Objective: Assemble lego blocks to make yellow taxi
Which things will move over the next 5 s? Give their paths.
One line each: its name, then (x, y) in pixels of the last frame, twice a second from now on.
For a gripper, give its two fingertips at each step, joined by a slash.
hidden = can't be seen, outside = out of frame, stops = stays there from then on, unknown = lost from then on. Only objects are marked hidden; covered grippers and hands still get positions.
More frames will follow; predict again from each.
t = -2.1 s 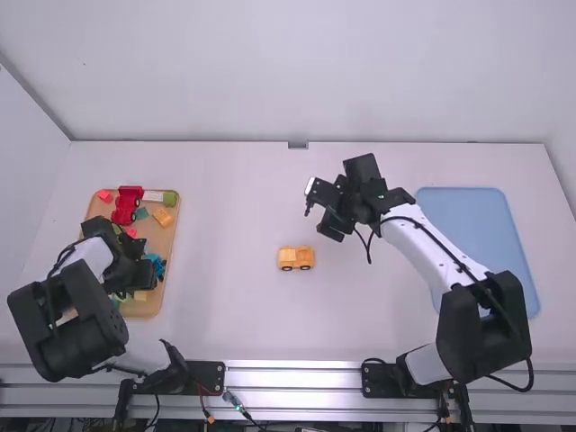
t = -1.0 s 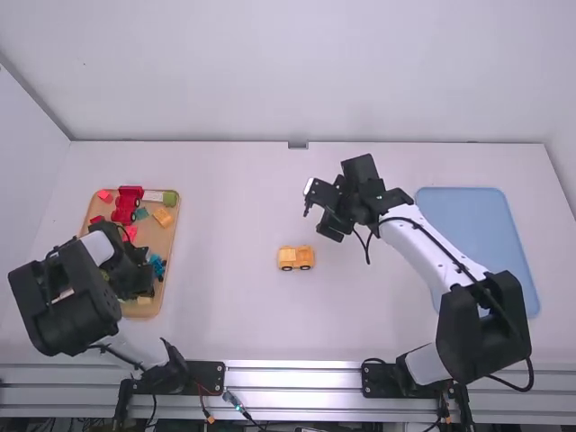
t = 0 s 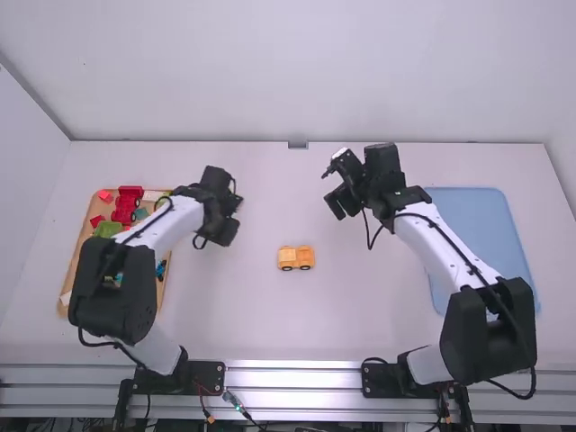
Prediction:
small yellow lego brick: hidden hidden (280, 225) (308, 240) hidden hidden hidden (338, 260) stops
robot's left gripper: (215, 233)/(224, 237) (253, 238)/(260, 246) (269, 226)/(273, 235) (313, 238)/(315, 247) (335, 251)/(336, 260) (339, 250)/(339, 271) (328, 227)/(329, 260) (296, 195)/(304, 231) (262, 210)/(271, 244) (269, 222)/(274, 259) (269, 224)/(274, 261)
robot's right gripper: (325, 198)/(353, 174) (347, 201)/(382, 183) (351, 210)/(386, 194) (365, 215)/(406, 202) (381, 229)/(428, 221) (385, 230)/(432, 223) (381, 232)/(428, 222) (362, 230)/(398, 211) (340, 264)/(349, 231) (337, 269)/(336, 243) (336, 264)/(336, 255)

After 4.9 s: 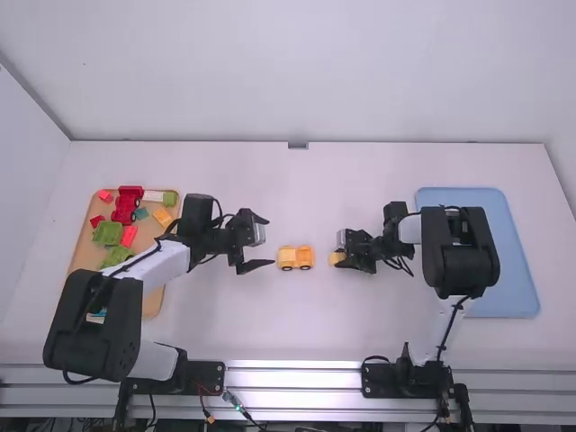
small yellow lego brick: (337, 258) (336, 251) (316, 244) (311, 246) (306, 246) (306, 249) (321, 253) (341, 254) (351, 258) (353, 258) hidden
robot's left gripper: (269, 223)/(274, 260) (283, 232)/(285, 267) (294, 245)/(296, 278) (295, 250)/(296, 271) (295, 251)/(296, 270) (295, 251)/(296, 270) (294, 244)/(295, 276) (280, 219)/(282, 253) (278, 217)/(279, 252) (277, 219)/(278, 253) (279, 212)/(280, 247)
robot's right gripper: (336, 263)/(336, 255) (335, 257)/(334, 248) (316, 249)/(315, 240) (311, 252)/(309, 243) (306, 251)/(305, 241) (307, 255)/(306, 246) (318, 258)/(318, 250) (340, 258)/(342, 250) (353, 268)/(358, 250) (352, 266)/(355, 255) (350, 258)/(356, 253)

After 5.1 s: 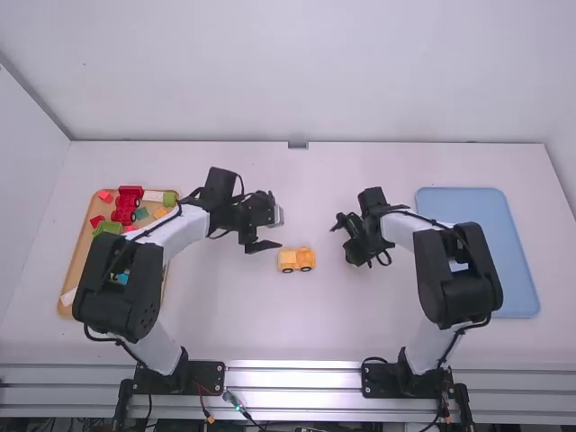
robot's left gripper: (279, 208)/(281, 244) (278, 205)/(280, 240) (278, 205)/(280, 240) (277, 205)/(280, 240) (277, 205)/(280, 240) (277, 208)/(279, 243) (283, 212)/(283, 248) (288, 228)/(287, 264) (288, 226)/(289, 262) (288, 227)/(290, 262) (295, 233)/(295, 269)
robot's right gripper: (348, 258)/(355, 254) (344, 251)/(352, 257) (349, 250)/(352, 258) (350, 237)/(355, 270) (350, 216)/(371, 245) (343, 217)/(365, 199) (345, 241)/(346, 209) (344, 263)/(345, 230) (345, 264)/(346, 241) (347, 261)/(347, 246) (346, 260)/(346, 249)

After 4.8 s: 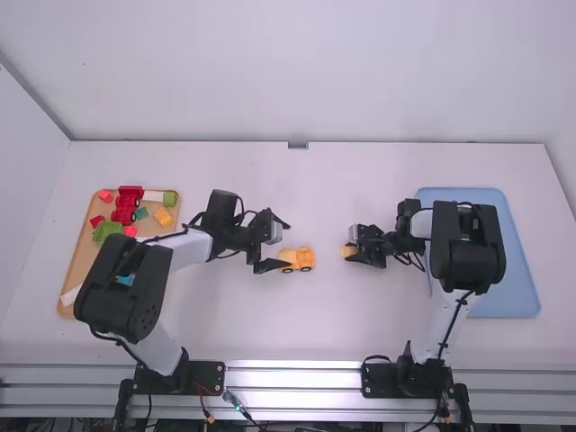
yellow lego car base: (296, 259) (296, 259) (296, 259) (296, 259) (296, 259) (296, 259) (295, 257) (296, 252) (297, 246) stops
small yellow lego brick: (348, 251) (342, 248) (329, 251) (314, 252) (309, 251) (305, 249) (302, 248) (303, 245) stops
robot's left gripper: (290, 228)/(291, 264) (301, 242)/(300, 275) (296, 245)/(297, 277) (297, 247)/(298, 276) (298, 252)/(298, 272) (297, 251)/(298, 271) (294, 249)/(294, 268) (298, 245)/(298, 263) stops
robot's right gripper: (346, 258)/(346, 247) (341, 255)/(340, 245) (329, 258)/(327, 249) (313, 257)/(311, 247) (307, 257)/(305, 248) (301, 255)/(300, 245) (299, 253)/(297, 244) (301, 249)/(301, 239) (302, 248)/(301, 238) (299, 243)/(299, 233) (301, 249)/(300, 239)

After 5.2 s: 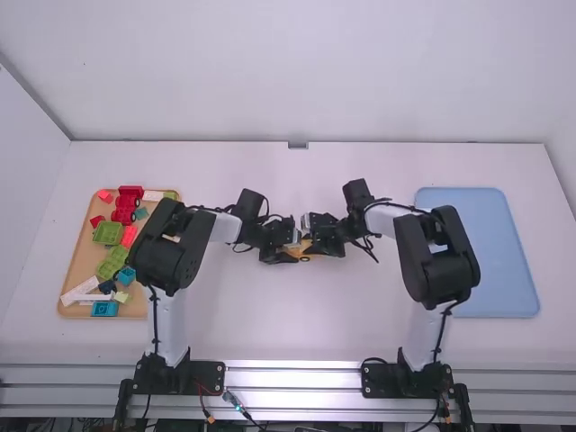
robot's right gripper: (305, 250)/(304, 241) (301, 247)/(300, 237) (305, 250)/(305, 241) (302, 252)/(302, 242) (301, 261)/(301, 233) (307, 238)/(307, 238) (306, 244)/(306, 244) (302, 248)/(302, 248) (302, 246)/(302, 246) (320, 234)/(331, 203) (326, 243)/(340, 215)

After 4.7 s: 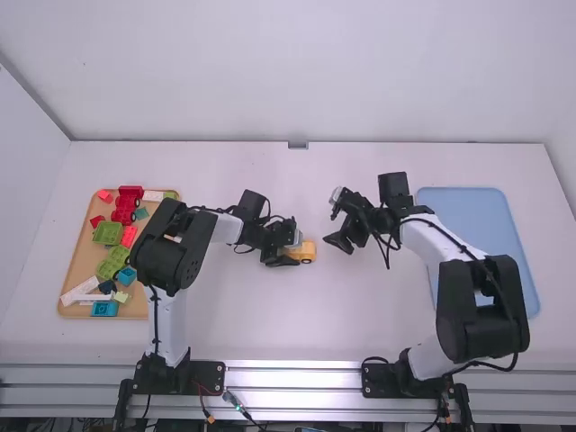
long yellow lego brick: hidden hidden hidden hidden (163, 217) (163, 217) (163, 217) (163, 217) (162, 217) (185, 208) (228, 207)
robot's left gripper: (300, 241)/(299, 263) (300, 235)/(299, 266) (280, 222)/(284, 252) (223, 192)/(244, 209) (165, 217)/(197, 207) (139, 217)/(170, 200) (151, 222)/(169, 212) (155, 223)/(169, 214) (158, 221)/(167, 216) (161, 207)/(170, 204) (228, 204)/(236, 208)
robot's right gripper: (325, 238)/(338, 209) (326, 243)/(341, 214) (326, 241)/(341, 213) (326, 240)/(341, 211) (325, 232)/(340, 203) (323, 228)/(341, 200) stops

